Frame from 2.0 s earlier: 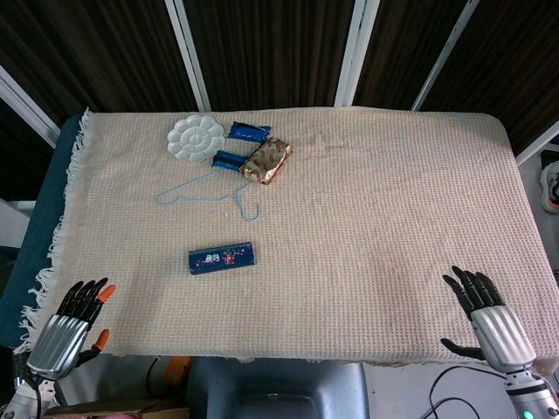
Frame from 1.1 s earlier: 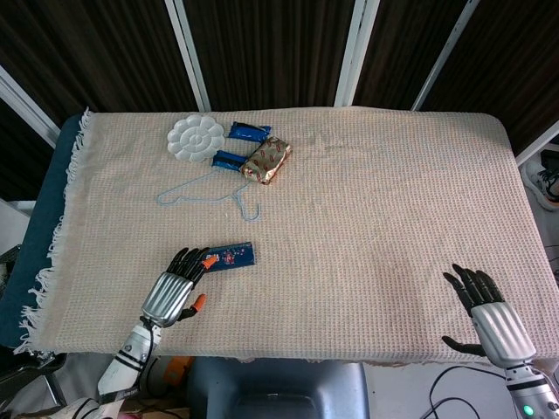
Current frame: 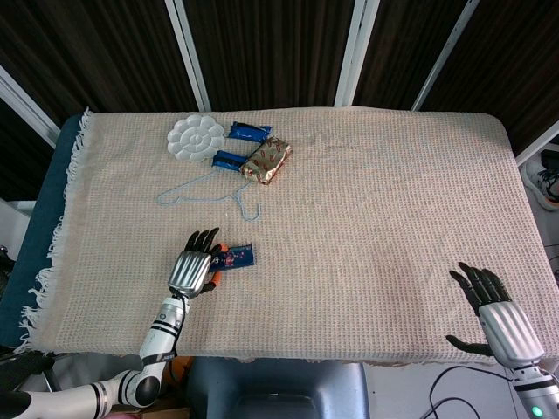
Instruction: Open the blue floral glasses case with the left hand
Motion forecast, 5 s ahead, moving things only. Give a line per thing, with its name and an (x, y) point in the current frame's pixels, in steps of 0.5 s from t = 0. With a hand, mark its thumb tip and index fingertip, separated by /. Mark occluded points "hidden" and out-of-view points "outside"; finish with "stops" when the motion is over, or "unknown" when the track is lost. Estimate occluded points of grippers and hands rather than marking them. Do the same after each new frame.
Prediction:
blue floral glasses case: (221, 259) (221, 261) (219, 260) (216, 258) (215, 250) (215, 250) (215, 250) (209, 257) (206, 275) (217, 286) (218, 284)
thin wire-framed eyeglasses: hidden hidden hidden (219, 261) (217, 262) (217, 262) (217, 262) (214, 267) (216, 279) (230, 287) hidden
left robot hand: (218, 271)/(226, 249) (221, 271)/(227, 253) (220, 266)/(225, 255) (215, 245)/(217, 241) (204, 226)/(204, 193) (195, 260)/(202, 241) (186, 282)/(196, 264) (186, 286)/(194, 274) (195, 299)/(200, 295) (221, 308)/(227, 303) (250, 289)/(260, 279)
right robot hand: (446, 337)/(450, 271) (446, 337)/(451, 271) (446, 337)/(450, 271) (446, 335)/(450, 270) (445, 334)/(449, 269) (436, 340)/(436, 275) (435, 340)/(435, 275) (437, 339)/(438, 274) (437, 340)/(437, 275) (438, 340)/(439, 275) (442, 340)/(445, 274)

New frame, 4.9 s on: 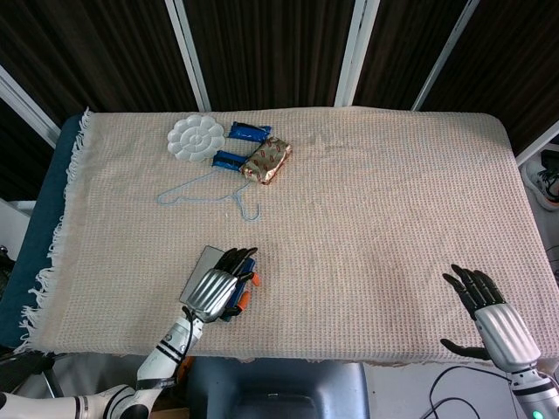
blue floral glasses case: (218, 284) (218, 284) (205, 285) (191, 288) (186, 290) stops
left robot hand: (247, 292)/(257, 283) (263, 273)/(272, 264) (243, 268)/(249, 260) (210, 258)/(215, 250) (181, 253)/(185, 245) (169, 259)/(173, 252) (165, 271)/(169, 264) (182, 273)/(194, 246) (190, 273)/(201, 252) (191, 273)/(199, 261) (190, 270)/(197, 261)

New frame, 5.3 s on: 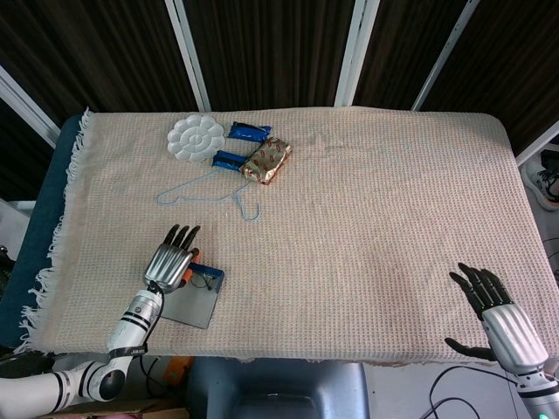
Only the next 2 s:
blue floral glasses case: (186, 292) (190, 271) (183, 257) (179, 246) (178, 237)
thin wire-framed eyeglasses: (189, 277) (191, 258) (184, 256) (180, 275) (179, 280)
left robot hand: (190, 269)/(197, 260) (191, 249)/(193, 239) (182, 237)/(184, 226) (178, 226)/(180, 216) (180, 225)/(181, 199)

